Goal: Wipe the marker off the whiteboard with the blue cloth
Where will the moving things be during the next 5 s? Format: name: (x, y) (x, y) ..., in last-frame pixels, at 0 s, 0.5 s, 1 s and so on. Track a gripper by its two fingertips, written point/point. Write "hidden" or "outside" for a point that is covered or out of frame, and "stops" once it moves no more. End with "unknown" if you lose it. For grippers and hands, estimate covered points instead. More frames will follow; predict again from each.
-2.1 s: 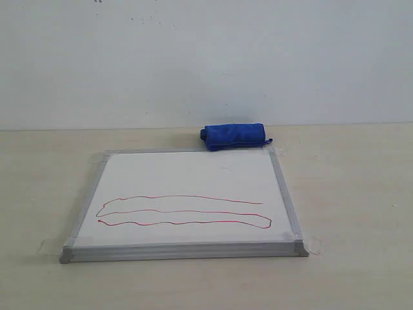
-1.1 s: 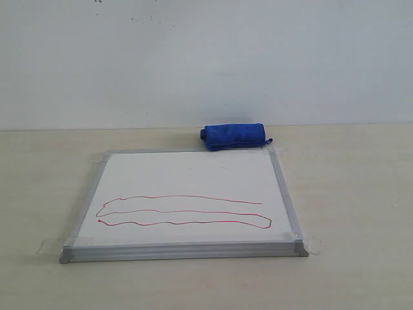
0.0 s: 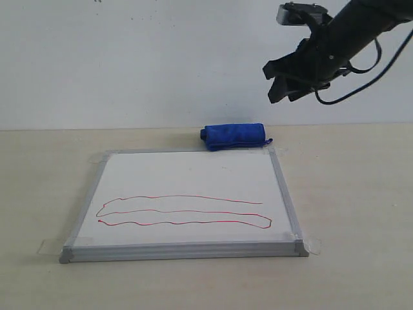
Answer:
rolled blue cloth: (234, 136) (234, 136) (234, 136) (234, 136) (235, 135) (237, 133) (246, 116) (248, 126) (246, 134) (258, 154) (254, 179)
robot's right gripper: (268, 98)/(287, 97) (250, 116)/(264, 108) (239, 134)/(250, 123) (228, 140)/(234, 125) (226, 146)/(236, 120) (231, 136)/(232, 134) (241, 111)/(241, 111) (236, 116)/(236, 116) (236, 122)/(236, 122) (253, 139)/(253, 139) (244, 165)/(245, 164)

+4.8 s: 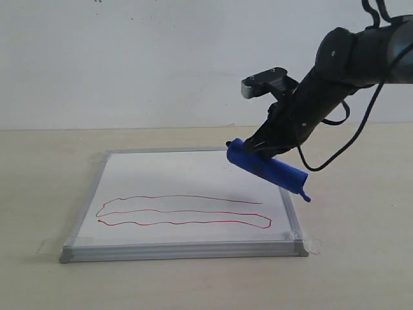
rolled blue cloth: (267, 167) (236, 196) (237, 196) (236, 194) (237, 194) (238, 198) (239, 200) (239, 200) (241, 195) (242, 194) (243, 191)
robot's right gripper: (259, 156)/(260, 156) (234, 181)/(248, 172) (233, 192)/(250, 167) (228, 195)/(245, 170) (235, 188)/(237, 185) (231, 200)/(245, 177) (221, 194)/(237, 171) (215, 220)/(232, 184) (223, 206)/(235, 180) (220, 206)/(238, 178) (226, 200)/(234, 187)

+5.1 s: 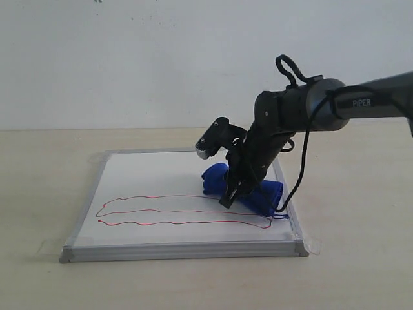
rolled blue cloth: (243, 190) (257, 180) (260, 182) (256, 191) (240, 203) (223, 214) (235, 214) (225, 216) (257, 207) (259, 206) (239, 212)
robot's right gripper: (226, 198)/(234, 185) (232, 182)/(242, 170) (237, 198)/(248, 188) (205, 217)/(215, 205) (240, 205)/(251, 194) (234, 218)/(244, 206) (222, 225)/(232, 213) (202, 230)/(212, 218) (245, 216)/(257, 206) (225, 228)/(235, 216) (244, 215)/(256, 205)

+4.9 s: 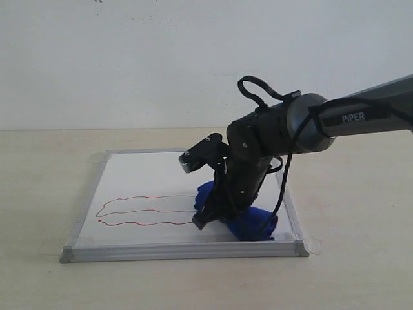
rolled blue cloth: (236, 212) (249, 213) (253, 212) (274, 204) (243, 208) (253, 203) (250, 209) (288, 211) (276, 220) (274, 215) (254, 202)
robot's right gripper: (225, 223)/(237, 212) (245, 227)/(255, 215) (242, 225)/(254, 215) (261, 213)/(272, 203) (210, 221)/(222, 212) (242, 207)/(255, 200) (238, 218)/(249, 208) (275, 221)/(284, 209) (259, 240)/(265, 227) (259, 230)/(266, 216) (234, 209)/(244, 198)

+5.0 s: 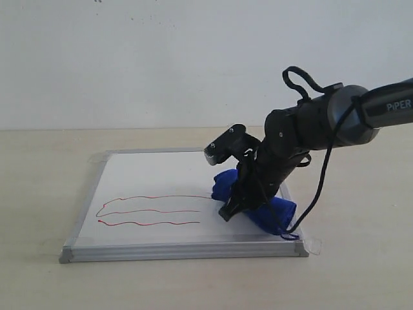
rolled blue cloth: (254, 202) (214, 208) (218, 178) (201, 196) (201, 198) (207, 192) (214, 186) (203, 196) (192, 206) (181, 216) (164, 212)
robot's right gripper: (234, 209)/(244, 198) (199, 216)/(211, 205) (187, 183)/(199, 175) (198, 198)/(209, 189) (159, 223)/(172, 213) (161, 216)/(172, 205) (192, 193)/(204, 185) (215, 208)/(225, 197) (192, 229)/(202, 217) (160, 233)/(171, 220) (209, 186)/(220, 177)

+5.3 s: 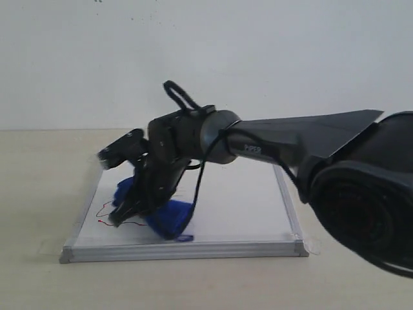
rolled blue cloth: (154, 209) (137, 212) (138, 209) (192, 174) (177, 191) (161, 195) (168, 187) (156, 193) (135, 213) (155, 206) (179, 189)
robot's right gripper: (135, 213)/(148, 203) (198, 178)/(210, 172) (120, 210)/(133, 200) (166, 170)/(179, 163) (133, 206)/(146, 198) (174, 181)/(184, 172) (93, 231)/(105, 220) (145, 197)/(155, 187) (155, 196)/(165, 185) (113, 235)/(123, 222) (159, 204)/(167, 191)

